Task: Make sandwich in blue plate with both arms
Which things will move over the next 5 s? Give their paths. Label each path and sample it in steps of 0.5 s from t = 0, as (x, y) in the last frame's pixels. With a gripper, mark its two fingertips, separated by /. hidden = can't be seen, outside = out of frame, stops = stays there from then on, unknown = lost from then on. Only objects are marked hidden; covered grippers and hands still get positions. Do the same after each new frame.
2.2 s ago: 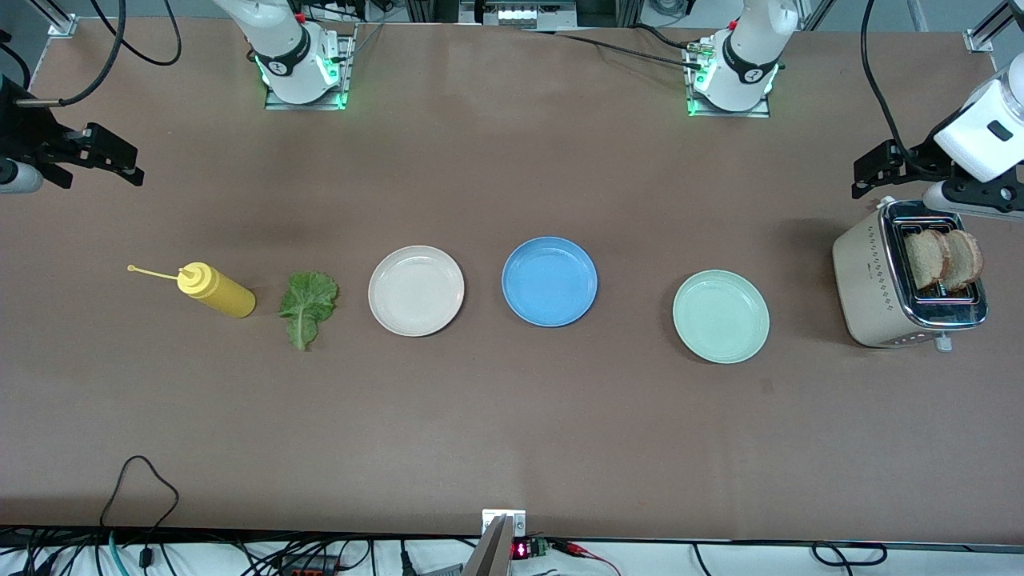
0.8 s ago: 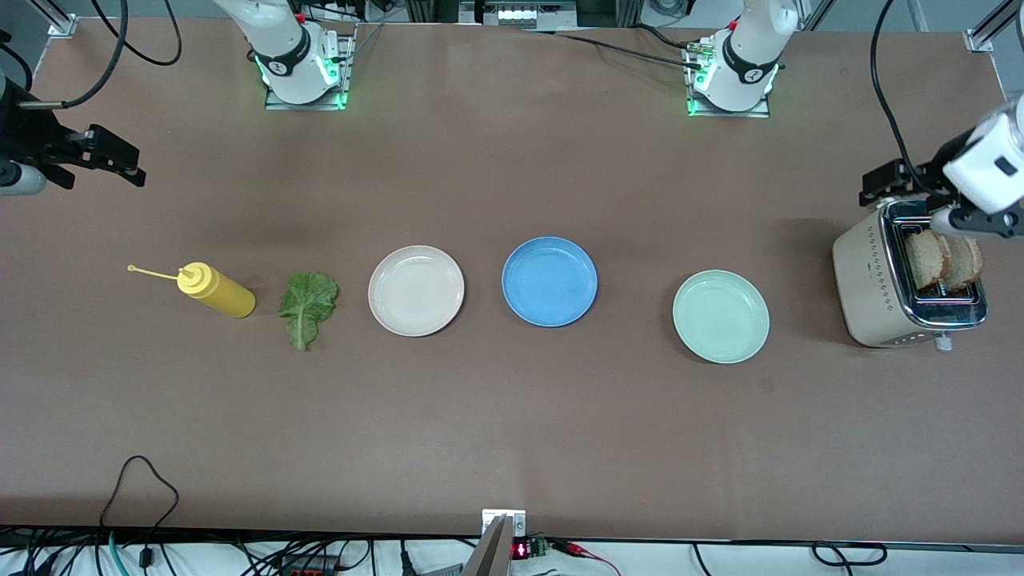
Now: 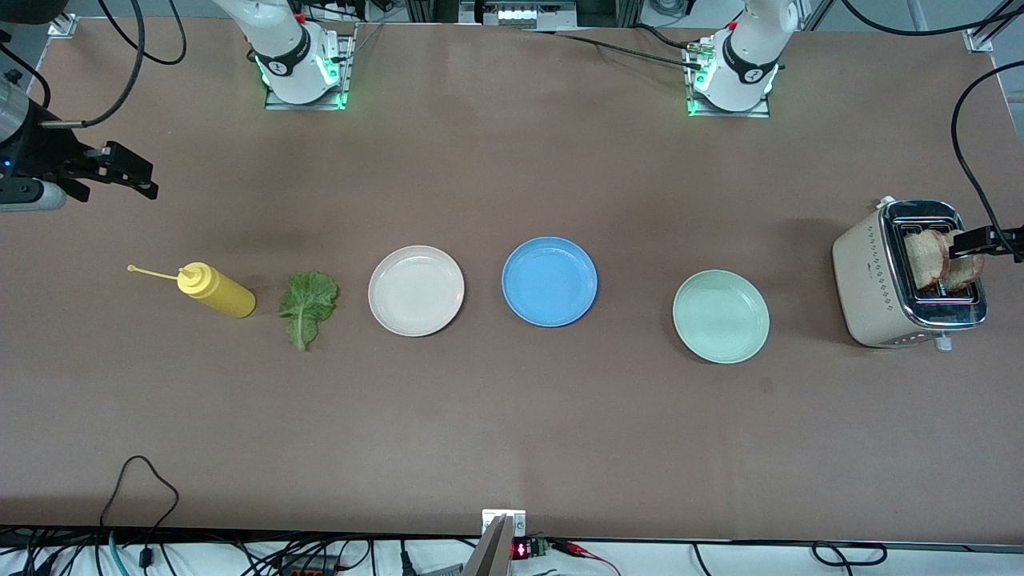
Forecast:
bread slice: (926, 259) (926, 259) (926, 259) (928, 258) (943, 247) (875, 249) (805, 251) (688, 249) (611, 268) (573, 286) (553, 277)
green lettuce leaf: (309, 306) (309, 306) (309, 306) (309, 306) (309, 306) (310, 305) (310, 304) (298, 292) (277, 266) (266, 270) hidden
robot's left gripper: (951, 254)/(1011, 258) (928, 257)/(973, 261) (923, 254)/(954, 256) (931, 253)/(936, 253) (975, 227)/(980, 227) (971, 215)/(977, 216) (823, 235)/(827, 237) (696, 235)/(699, 237) (634, 266)/(635, 267) (587, 284)/(589, 285) (572, 274)/(573, 275)
robot's right gripper: (89, 196)/(152, 194) (120, 213)/(180, 210) (197, 251)/(249, 248) (250, 289)/(295, 286) (270, 319)/(311, 317) (278, 336)/(317, 332) (292, 342)/(302, 341) (290, 334)/(292, 334) (290, 298)/(292, 297) (288, 295)/(289, 293) (330, 289)/(331, 287)

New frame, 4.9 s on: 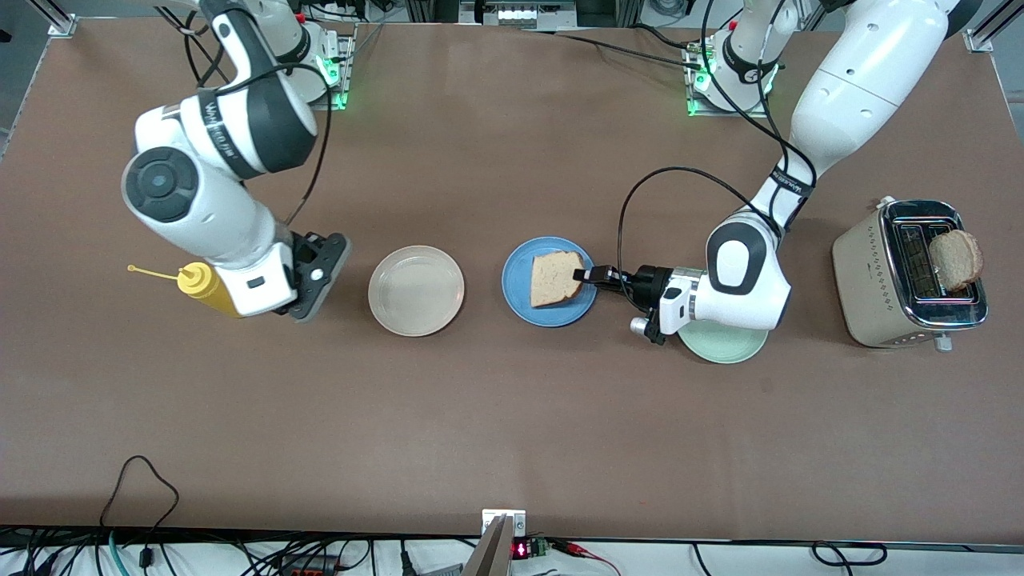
green lettuce leaf: hidden hidden hidden hidden hidden (520, 285) (544, 284) (554, 288) stops
robot's left gripper: (573, 275)/(574, 275) (568, 271)/(569, 272) (561, 269)/(562, 270) (563, 270)/(569, 276) (612, 261)/(633, 282) (696, 269)/(725, 294) (753, 268)/(788, 294) (783, 262)/(821, 288) (832, 229)/(880, 260) (849, 236)/(905, 266) (850, 246)/(912, 263)
robot's right gripper: (318, 292)/(319, 290) (354, 299)/(355, 297) (407, 312)/(408, 310) (449, 306)/(450, 304) (491, 304)/(492, 301) (554, 295)/(555, 293) (574, 288)/(575, 286) (560, 315)/(577, 287) (466, 331)/(499, 291) (302, 337)/(343, 291) (206, 315)/(234, 262)

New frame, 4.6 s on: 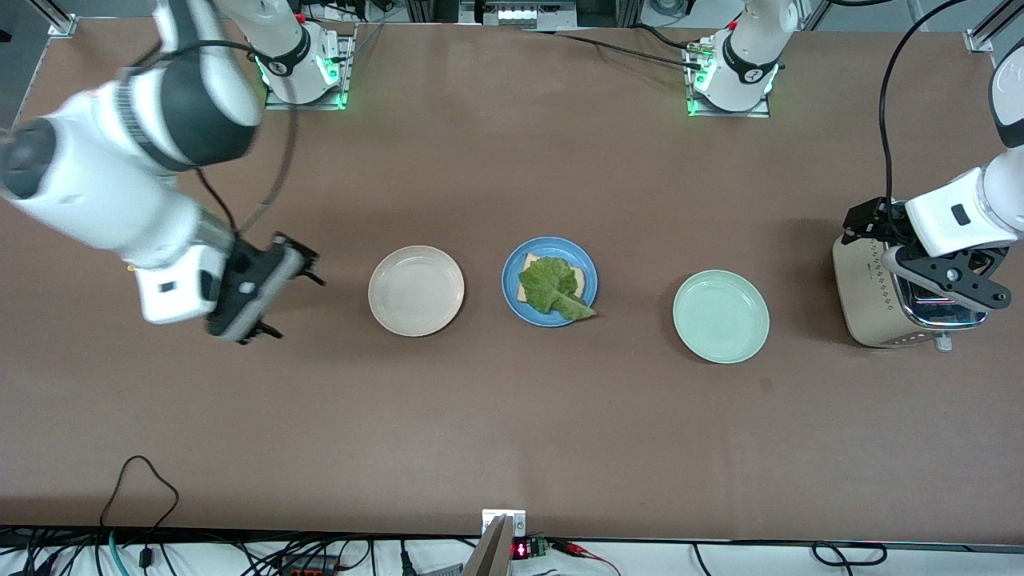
yellow mustard squeeze bottle: (216, 290) (216, 290) (216, 290) (216, 290) (216, 290) (216, 291) (218, 295) (223, 292) (229, 296) (243, 309) (293, 327)
robot's left gripper: (846, 239)/(904, 266) (851, 247)/(914, 262) (848, 242)/(912, 256) (842, 217)/(908, 229) (839, 217)/(905, 230) (834, 217)/(900, 229) (837, 217)/(903, 228) (833, 217)/(898, 228) stops
robot's right gripper: (280, 334)/(320, 286) (188, 312)/(214, 258) (141, 306)/(158, 254) (146, 304)/(158, 257) (165, 302)/(176, 259) (195, 313)/(206, 271) (215, 324)/(226, 282) (229, 320)/(237, 277) (244, 315)/(249, 282) (266, 326)/(267, 298) (314, 343)/(314, 319)

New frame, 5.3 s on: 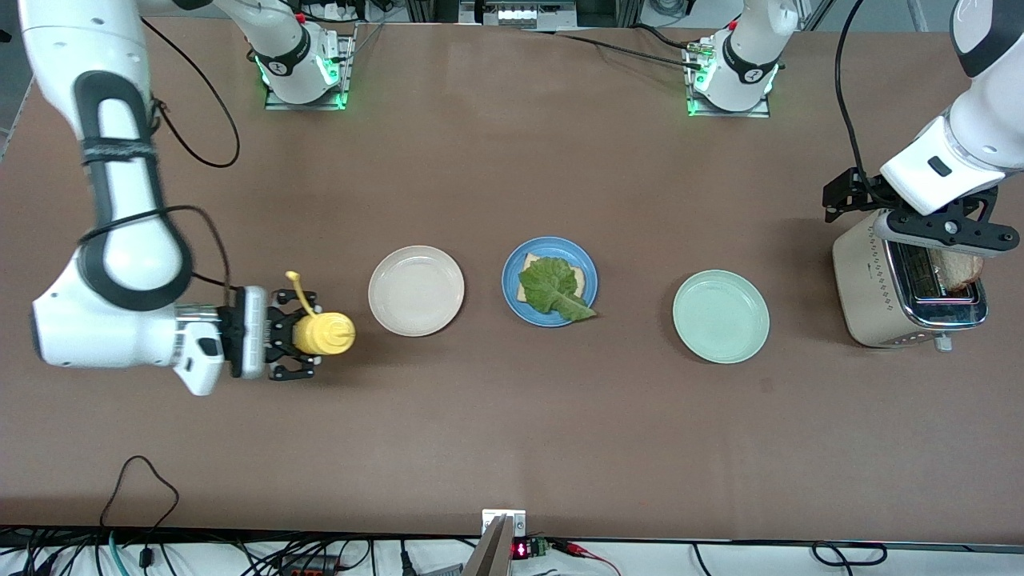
yellow mustard squeeze bottle: (323, 333) (388, 322) (421, 306) (472, 283) (480, 280) (445, 288) (374, 288) (273, 298) (214, 296) (206, 294) (217, 293)
robot's right gripper: (336, 349)/(336, 324) (385, 341)/(386, 316) (424, 326)/(425, 303) (466, 306)/(463, 285) (480, 302)/(476, 283) (443, 314)/(442, 293) (378, 309)/(379, 284) (284, 321)/(285, 294) (235, 310)/(235, 288) (232, 306)/(233, 287) (241, 302)/(242, 284)

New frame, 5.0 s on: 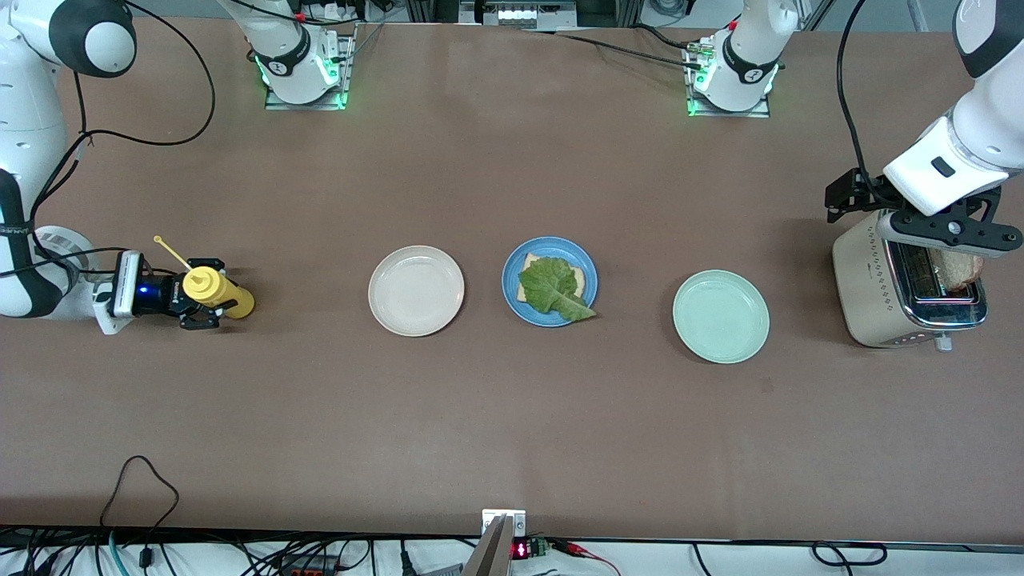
robot's left gripper: (831, 217)/(897, 228) (831, 217)/(897, 228) (831, 217)/(897, 228) (832, 217)/(898, 228) (832, 217)/(898, 228) (832, 217)/(898, 228) (833, 217)/(899, 228) (834, 218)/(900, 228) (873, 225)/(938, 230) (921, 250)/(978, 246) (950, 260)/(1002, 261)
robot's right gripper: (240, 302)/(242, 284) (230, 307)/(234, 276) (191, 308)/(197, 266) (127, 296)/(132, 252) (68, 300)/(78, 248) (61, 287)/(94, 235) (68, 248)/(129, 219) (73, 211)/(138, 201) (73, 183)/(136, 174) (74, 182)/(137, 176) (80, 181)/(144, 175)

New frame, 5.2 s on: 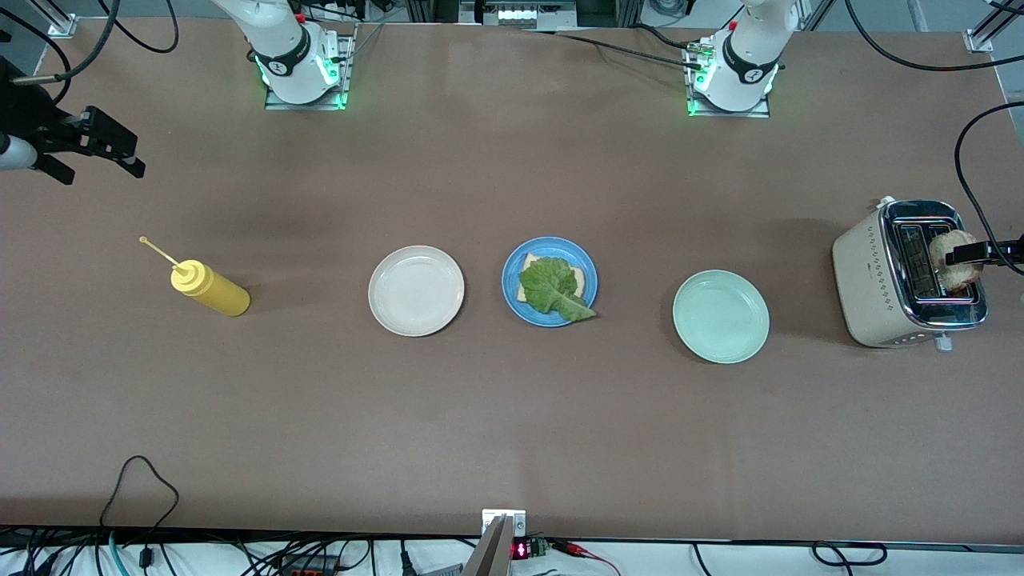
bread slice: (955, 259) (955, 259) (958, 255) (961, 237) (946, 211) (822, 223) (667, 247) (572, 276) (553, 277) stops
robot's left gripper: (949, 260)/(996, 261) (958, 255)/(975, 257) (962, 253)/(967, 254) (995, 222)/(1000, 223) (990, 192)/(995, 193) (853, 206)/(858, 208) (685, 237)/(689, 239) (584, 273)/(587, 275) (572, 271)/(574, 272) stops
robot's right gripper: (73, 179)/(139, 173) (52, 186)/(120, 181) (50, 202)/(118, 197) stops

